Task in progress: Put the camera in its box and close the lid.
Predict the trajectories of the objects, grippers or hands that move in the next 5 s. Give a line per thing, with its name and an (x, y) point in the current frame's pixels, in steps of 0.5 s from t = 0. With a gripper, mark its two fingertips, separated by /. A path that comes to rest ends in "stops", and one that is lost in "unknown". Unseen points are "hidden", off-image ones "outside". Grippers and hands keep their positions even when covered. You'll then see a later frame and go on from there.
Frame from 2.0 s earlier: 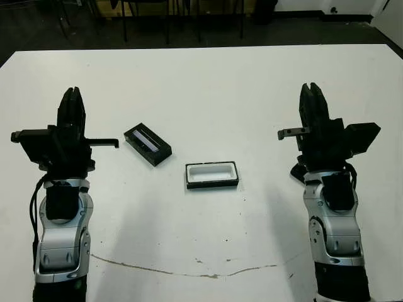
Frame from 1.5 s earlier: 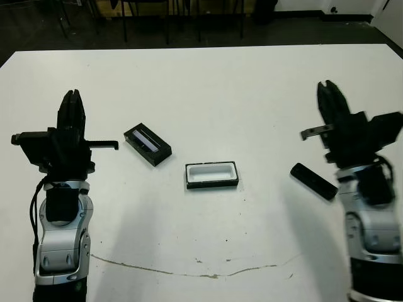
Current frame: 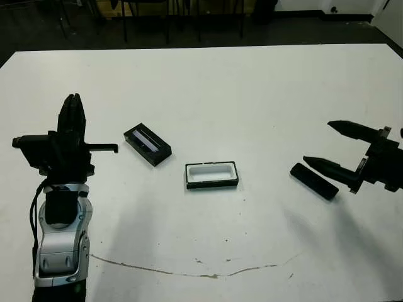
slim black camera: (314, 181) (314, 181) (314, 181) (314, 181) (315, 180) (316, 179) (317, 177) (319, 167) (320, 153) (269, 148) (219, 144)
right gripper: (303, 157)/(327, 123) (300, 174)/(326, 138) (303, 186)/(329, 154) (302, 196)/(326, 167) (303, 195)/(326, 170) (308, 190)/(326, 172) (313, 186)/(325, 173) (315, 176)/(325, 165) (314, 161)/(326, 152) (269, 157)/(275, 143) (224, 153)/(225, 133)

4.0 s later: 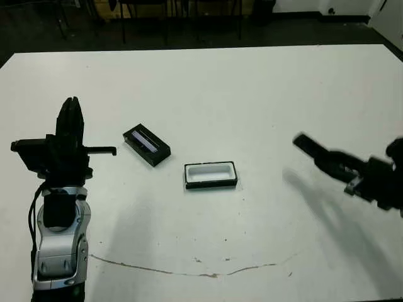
slim black camera: (320, 153) (269, 148) (219, 144) (218, 152) (217, 160) (218, 161) (219, 163) (217, 165) (217, 169) (213, 171) (211, 171)
right gripper: (314, 161)/(326, 152) (269, 157)/(275, 143) (224, 153)/(225, 133) (224, 160)/(224, 141) (224, 167)/(223, 149) (225, 168)/(223, 150) (225, 170)/(223, 152) (224, 172)/(222, 155) (224, 174)/(222, 158) (219, 176)/(219, 161) (216, 177)/(215, 162)

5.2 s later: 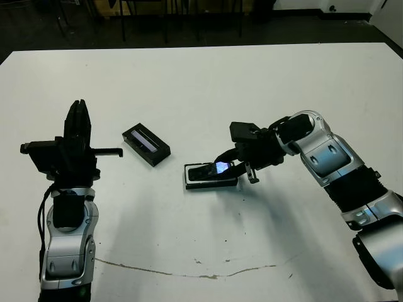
black box lid: (147, 145) (147, 145) (147, 145) (147, 145) (147, 145) (147, 145) (147, 145) (134, 147) (123, 148) (118, 146) (115, 145)
left gripper: (77, 100)/(82, 99) (77, 100)/(82, 99) (102, 76)/(108, 78) (135, 47)/(141, 51) (161, 63)/(165, 68) (179, 107)/(180, 113) (174, 141)/(177, 144) (151, 155)/(155, 158) (138, 155)/(142, 158) (139, 133)/(144, 136) (133, 114)/(142, 119)
right gripper: (215, 177)/(213, 162) (218, 167)/(215, 141) (227, 150)/(231, 123) (238, 130)/(252, 107) (241, 120)/(253, 105) (239, 117)/(243, 112) (239, 120)/(242, 114) (240, 121)/(244, 115) (242, 122)/(245, 116) (243, 124)/(247, 118) (244, 125)/(248, 120)

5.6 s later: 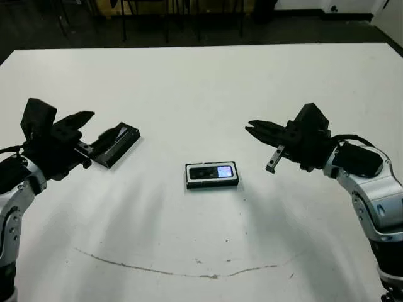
black box lid: (115, 145) (115, 145) (115, 145) (115, 145) (115, 145) (115, 145) (115, 145) (115, 145) (116, 145) (121, 146) (131, 134)
left gripper: (95, 113)/(122, 126) (88, 113)/(128, 131) (92, 122)/(132, 143) (91, 131)/(128, 150) (89, 139)/(125, 156) (89, 142)/(125, 155) (90, 143)/(125, 155) (91, 143)/(124, 156) (93, 143)/(124, 156) (100, 147)/(127, 159) (109, 137)/(133, 151)
right gripper: (245, 127)/(248, 122) (246, 129)/(249, 124) (245, 131)/(248, 126) (246, 131)/(249, 126) (247, 131)/(250, 126) (247, 131)/(251, 126) (248, 132)/(251, 127) (249, 132)/(252, 127) (250, 133)/(253, 128) stops

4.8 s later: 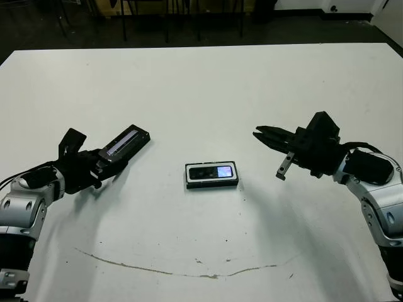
black box lid: (124, 147) (146, 123) (188, 135) (195, 147) (195, 161) (198, 160) (204, 169) (203, 163) (198, 164) (202, 165) (208, 165)
left gripper: (104, 150)/(128, 160) (122, 126)/(145, 143) (164, 131)/(180, 153) (174, 141)/(185, 164) (177, 154)/(183, 173) (181, 153)/(187, 172) (185, 161)/(189, 184) (184, 163)/(192, 186) (178, 166)/(187, 190) (182, 165)/(189, 190) (188, 163)/(195, 189)
right gripper: (253, 133)/(256, 128) (256, 132)/(259, 127) (268, 130)/(271, 125) (273, 129)/(277, 124) (274, 128)/(277, 123) (274, 127)/(277, 123) (275, 127)/(278, 123) (275, 129)/(278, 125) stops

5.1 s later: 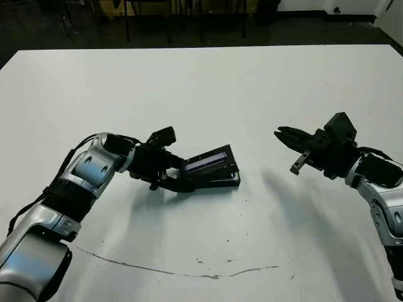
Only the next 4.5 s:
black box lid: (209, 165) (213, 169) (218, 173) (216, 174) (212, 173) stops
left gripper: (190, 162)/(196, 189) (194, 162)/(199, 188) (198, 161)/(203, 188) (196, 161)/(200, 189) (193, 153)/(198, 191) (167, 134)/(183, 162) (141, 116)/(168, 133) (158, 123)/(180, 134) (186, 137)/(199, 143) (208, 148)/(213, 150)

